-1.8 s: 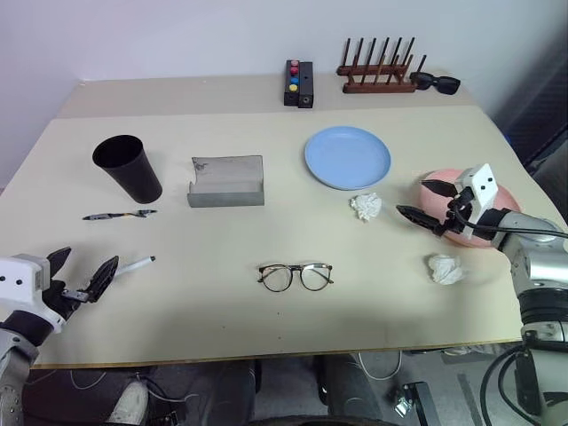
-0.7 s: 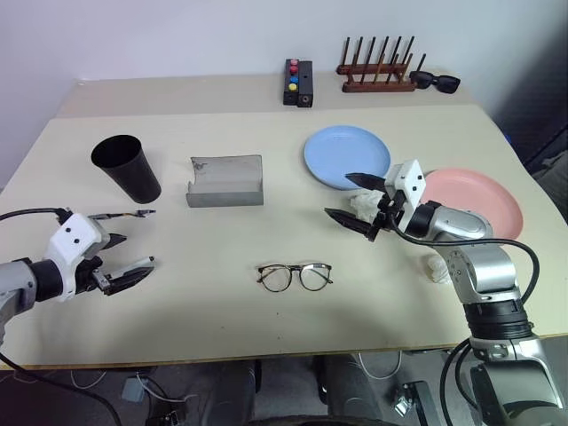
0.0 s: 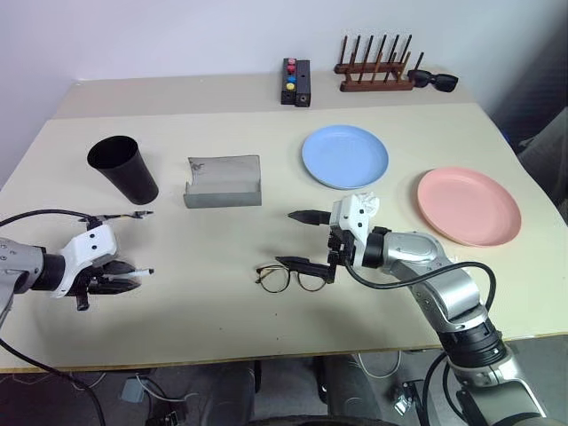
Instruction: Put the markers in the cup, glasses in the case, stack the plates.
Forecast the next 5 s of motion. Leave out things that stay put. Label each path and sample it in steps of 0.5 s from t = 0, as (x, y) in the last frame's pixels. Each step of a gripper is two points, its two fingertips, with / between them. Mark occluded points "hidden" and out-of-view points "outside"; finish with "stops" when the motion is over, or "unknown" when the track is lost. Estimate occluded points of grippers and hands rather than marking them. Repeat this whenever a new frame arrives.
white marker: (119, 275) (130, 238) (118, 177) (106, 115) (125, 173) hidden hidden hidden hidden hidden hidden
black pen: (116, 216) (116, 216) (116, 216) (116, 216) (116, 216) (116, 216) (116, 216) (111, 223) (107, 231) (100, 195) (88, 133)
left gripper: (136, 269)/(141, 284) (142, 222)/(145, 227) (120, 162)/(126, 163) (98, 101)/(107, 99) (89, 115)/(118, 114) (78, 128)/(118, 142) (91, 191)/(122, 224) (102, 205)/(125, 230) (113, 220)/(128, 236) (108, 188)/(116, 194) (90, 122)/(99, 126)
right gripper: (288, 215)/(275, 257) (282, 214)/(269, 257) (269, 184)/(248, 224) (257, 154)/(228, 190) (256, 154)/(227, 189) (255, 155)/(227, 190) (252, 155)/(224, 191) (252, 155)/(224, 190) (252, 155)/(224, 189) (251, 155)/(223, 191) (249, 157)/(223, 195)

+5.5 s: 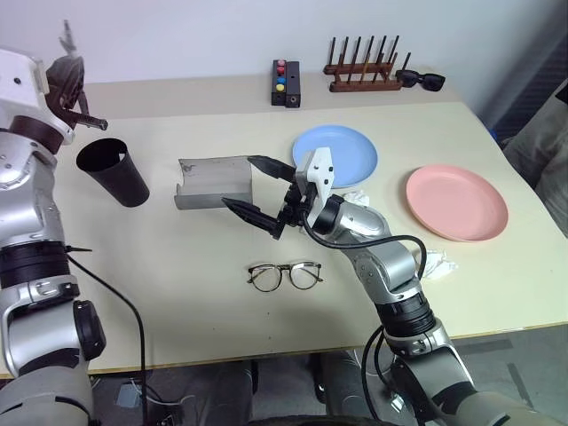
black pen: (77, 72) (81, 113) (108, 158) hidden (122, 174) (122, 174) (122, 174) (122, 174) (122, 174) (122, 174) (127, 173)
gray glasses case: (216, 184) (216, 184) (216, 184) (216, 184) (216, 184) (213, 184) (231, 201) (255, 220) (265, 223) stops
left gripper: (72, 57)/(82, 58) (73, 101)/(83, 100) (68, 126)/(102, 122) (124, 131)/(159, 147) (177, 161)/(201, 189) (199, 196)/(210, 212) (222, 223)/(228, 228) (241, 243)/(247, 248) (255, 231)/(256, 253) (280, 243)/(275, 277) (296, 266)/(292, 285)
right gripper: (247, 158)/(222, 199) (242, 148)/(215, 189) (241, 146)/(213, 187) (252, 144)/(224, 183) (257, 149)/(230, 189) (258, 154)/(231, 194) (269, 167)/(245, 208) (281, 180)/(260, 222) (308, 198)/(289, 238) (328, 218)/(311, 258) (333, 226)/(315, 265)

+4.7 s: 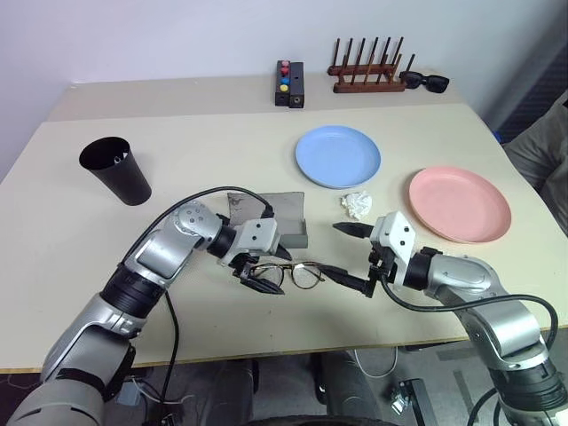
gray glasses case: (267, 222) (267, 222) (267, 222) (267, 222) (267, 222) (267, 222) (267, 222) (264, 231) (269, 243) stops
clear-lens eyeglasses: (286, 276) (292, 274) (277, 264) (265, 202) (267, 228) (267, 231) (267, 233) (262, 234) hidden hidden hidden
left gripper: (292, 259)/(285, 293) (298, 270)/(297, 280) (280, 263)/(280, 269) (270, 201)/(271, 207) (271, 226)/(273, 233) (261, 193)/(264, 199) (256, 170)/(259, 175) (250, 200)/(252, 205) (254, 218)/(256, 224) (241, 213)/(243, 219) (238, 217)/(240, 222)
right gripper: (332, 225)/(315, 265) (334, 226)/(315, 265) (335, 225)/(317, 264) (334, 222)/(315, 260) (333, 224)/(314, 261) (327, 208)/(306, 246) (320, 193)/(298, 231) (319, 190)/(296, 229) (318, 186)/(295, 225) (332, 170)/(308, 198) (327, 180)/(321, 189)

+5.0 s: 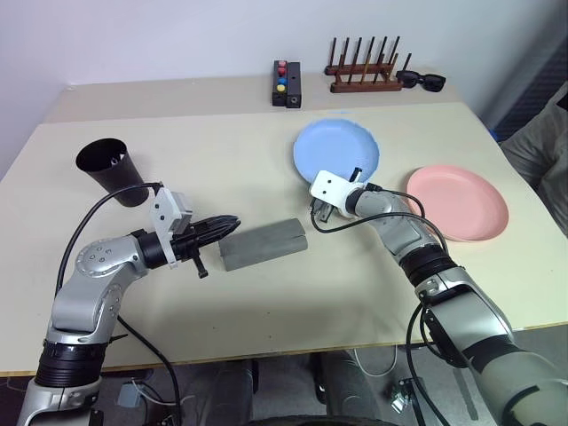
blue plate: (336, 154) (399, 125) (445, 168) (469, 205) stops
crumpled white tissue: hidden (360, 206) (360, 206) (360, 206) (359, 207) (414, 175) (430, 188) (446, 202) (459, 213) stops
crumpled white tissue: hidden (442, 267) (442, 267) (442, 267) hidden (442, 267) (441, 266) (440, 265) (435, 252) (449, 189) (451, 195)
left gripper: (238, 217)/(240, 222) (286, 217)/(288, 223) (296, 213)/(298, 219) (296, 212)/(298, 217) (290, 210)/(293, 216) (292, 211)/(295, 217) (296, 215)/(298, 220) (300, 218)/(302, 224) (302, 222)/(304, 227) (287, 220)/(290, 225) (234, 212)/(238, 216)
right gripper: (327, 180)/(321, 189) (374, 160)/(365, 164) (407, 173)/(389, 187) (420, 176)/(390, 202) (358, 205)/(350, 211) (415, 174)/(410, 178) (425, 205)/(419, 210) (435, 236)/(428, 242) (437, 249)/(430, 255) (454, 182)/(438, 189) (446, 169)/(412, 187)

